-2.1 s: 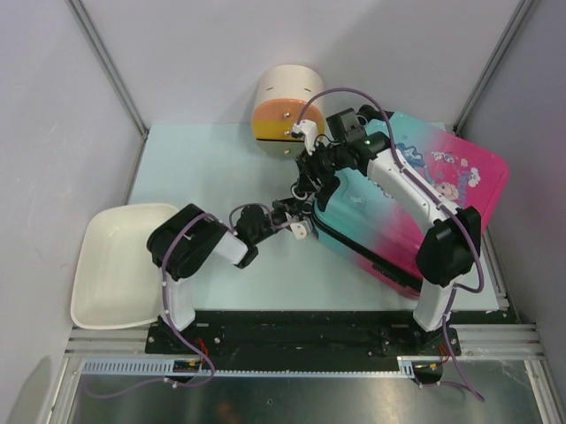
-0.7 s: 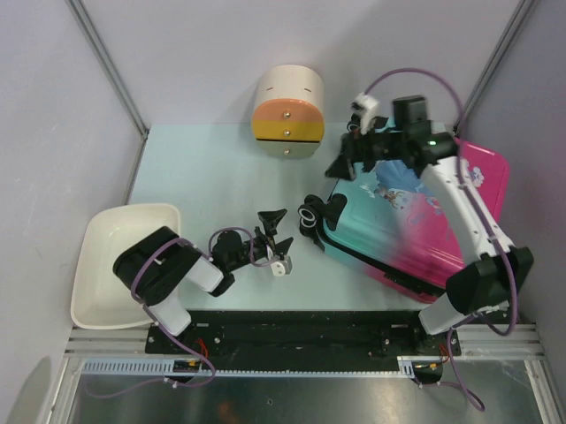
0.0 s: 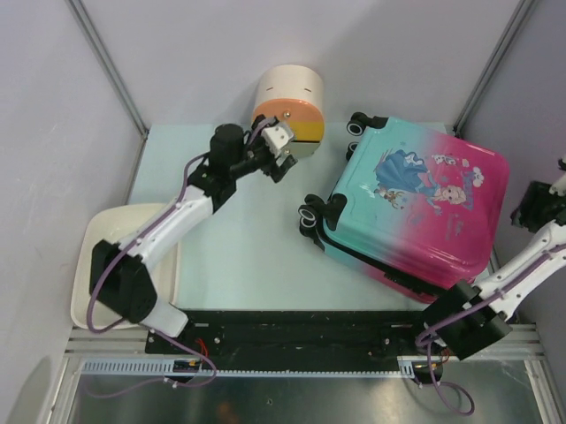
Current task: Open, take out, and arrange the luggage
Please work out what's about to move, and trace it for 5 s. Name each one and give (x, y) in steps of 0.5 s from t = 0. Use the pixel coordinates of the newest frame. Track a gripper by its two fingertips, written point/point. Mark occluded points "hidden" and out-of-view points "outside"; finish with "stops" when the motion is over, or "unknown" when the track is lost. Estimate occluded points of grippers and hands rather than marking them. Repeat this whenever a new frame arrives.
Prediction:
pink and teal suitcase: (409, 204) (397, 204) (376, 205) (358, 202) (351, 196) stops
robot's left gripper: (279, 136)/(297, 161) (318, 177)/(328, 196) (322, 222)/(328, 244) (289, 237)/(301, 257) (297, 230)/(312, 247) (259, 227)/(276, 244) (249, 239)/(268, 249) (247, 239)/(266, 246) (264, 241)/(275, 246) (268, 244)/(278, 256) (292, 261)/(299, 276)
robot's right gripper: (513, 214)/(535, 220) (487, 246)/(493, 247) (474, 221)/(478, 221) (413, 173)/(416, 172) (428, 143)/(447, 138) (353, 210)/(362, 177) (319, 278)/(305, 245) (314, 282)/(303, 263) (304, 270)/(296, 253) (310, 278)/(303, 262) (309, 279)/(302, 262)

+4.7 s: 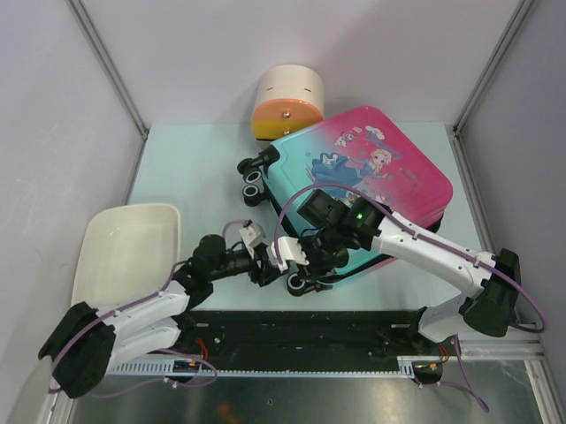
robot's left gripper: (280, 254)/(289, 269) (295, 256)/(301, 269) (302, 255)/(305, 260) (292, 247)/(292, 247) (277, 233)/(282, 237) (280, 235)/(293, 246) (279, 236)/(292, 247) (291, 239)/(291, 239) (284, 234)/(284, 234) (266, 211)/(266, 211) (257, 197)/(257, 197)
robot's right gripper: (309, 279)/(302, 263) (309, 279)/(302, 262) (308, 279)/(301, 262) (309, 277)/(303, 261) (310, 277)/(303, 260) (310, 277)/(303, 260) (310, 277)/(303, 260) (310, 277)/(304, 260) (312, 277)/(305, 260) (324, 284)/(316, 267) (338, 290)/(330, 271)

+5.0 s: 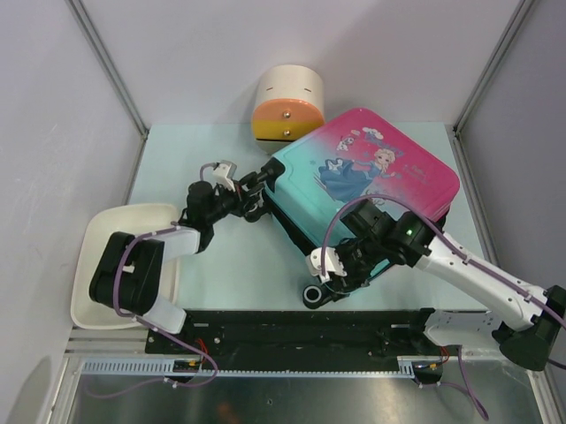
pink and teal suitcase: (357, 200) (366, 200) (378, 199) (384, 198) (386, 198) (386, 198) (387, 199) (394, 197) (389, 195) stops
robot's left gripper: (257, 196)/(257, 196) (268, 185)/(268, 185) (282, 174)/(282, 174) (293, 169)/(293, 169) (290, 172)/(290, 172) (289, 176)/(289, 176) (288, 187)/(288, 187) (322, 250)/(322, 250) (298, 227)/(301, 242) (273, 210)/(281, 230) (277, 152)/(290, 165)
robot's right gripper: (339, 289)/(331, 271) (348, 289)/(340, 269) (353, 288)/(346, 268) (359, 293)/(352, 263) (378, 222)/(404, 198) (499, 225)/(523, 238) (466, 222)/(480, 229) (473, 165)/(497, 172) (461, 168)/(495, 169) (456, 219)/(489, 225) (472, 231)/(482, 236)

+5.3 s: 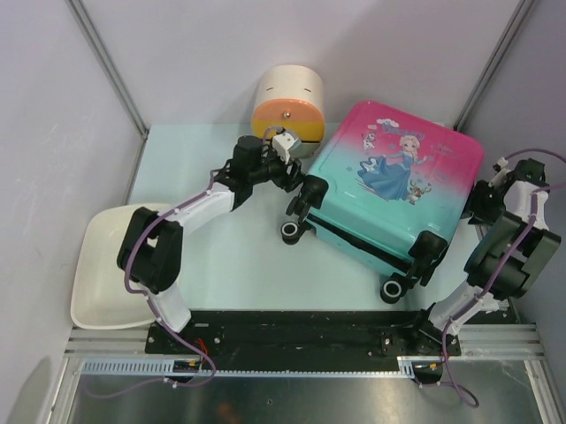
pink and teal suitcase: (392, 193) (401, 183) (402, 181) (402, 181) (402, 181) (402, 181) (403, 181) (404, 181) stops
robot's left gripper: (296, 165)/(309, 178) (310, 183)/(324, 198) (290, 215)/(301, 234) (303, 215)/(314, 235) (308, 216)/(319, 235) (317, 222)/(327, 240) (328, 228)/(328, 228) (320, 218)/(320, 218) (325, 198)/(325, 198) (307, 186)/(323, 196) (290, 180)/(308, 195)
robot's right gripper: (458, 216)/(467, 221) (476, 141)/(501, 148) (454, 180)/(487, 177) (457, 229)/(493, 227) (457, 237)/(481, 236) (462, 236)/(479, 235) (466, 236)/(483, 235) (466, 236)/(483, 235) (467, 236)/(483, 235) (464, 236)/(484, 234) (467, 190)/(497, 189)

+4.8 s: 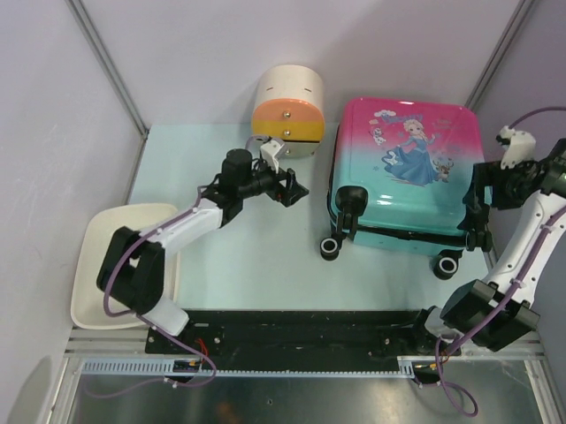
pink and teal suitcase: (408, 178) (408, 178) (408, 178) (408, 178) (408, 178) (408, 178) (402, 180) (397, 181) (391, 182) (397, 185) (406, 189)
robot's left gripper: (291, 177)/(308, 191) (287, 188)/(305, 203) (276, 175)/(296, 189) (298, 167)/(317, 180) (301, 170)/(320, 184) (299, 173)/(318, 186) (299, 173)/(318, 186) (296, 173)/(316, 186) (312, 143)/(331, 154) (326, 151)/(343, 159) (349, 147)/(364, 159)
robot's right gripper: (465, 200)/(496, 197) (460, 194)/(487, 196) (448, 219)/(472, 218) (403, 245)/(423, 233) (456, 236)/(493, 235) (465, 241)/(490, 242) (461, 251)/(478, 250) (413, 276)/(440, 257) (411, 237)/(441, 221) (484, 203)/(502, 204) (492, 247)/(495, 247)

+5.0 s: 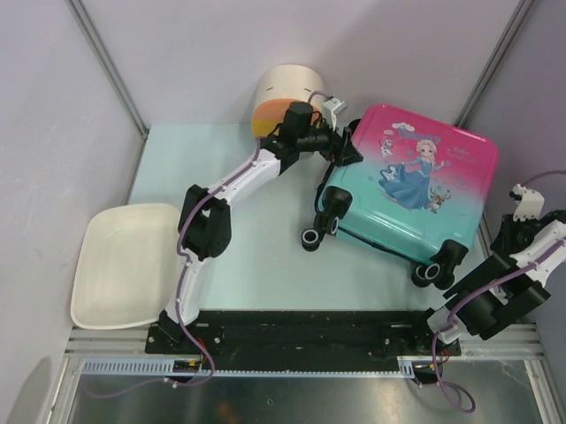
pink and teal suitcase: (407, 189) (398, 183) (389, 177) (389, 177) (389, 177) (389, 180) (390, 196) (401, 207) (421, 202) stops
robot's left gripper: (349, 147)/(363, 159) (259, 148)/(280, 151) (262, 213)/(280, 211) (274, 215)/(291, 214) (273, 225)/(290, 223) (273, 226)/(290, 224) (276, 216)/(293, 215) (304, 202)/(322, 200) (330, 175)/(347, 177) (300, 180)/(316, 195) (293, 239)/(307, 256)
robot's right gripper: (492, 246)/(495, 246) (449, 261)/(452, 260) (403, 259)/(410, 250) (459, 143)/(471, 142) (483, 102)/(500, 104) (444, 140)/(453, 136) (453, 192)/(458, 189) (478, 198)/(510, 191) (452, 212)/(482, 189) (409, 261)/(423, 226) (414, 256)/(432, 228)

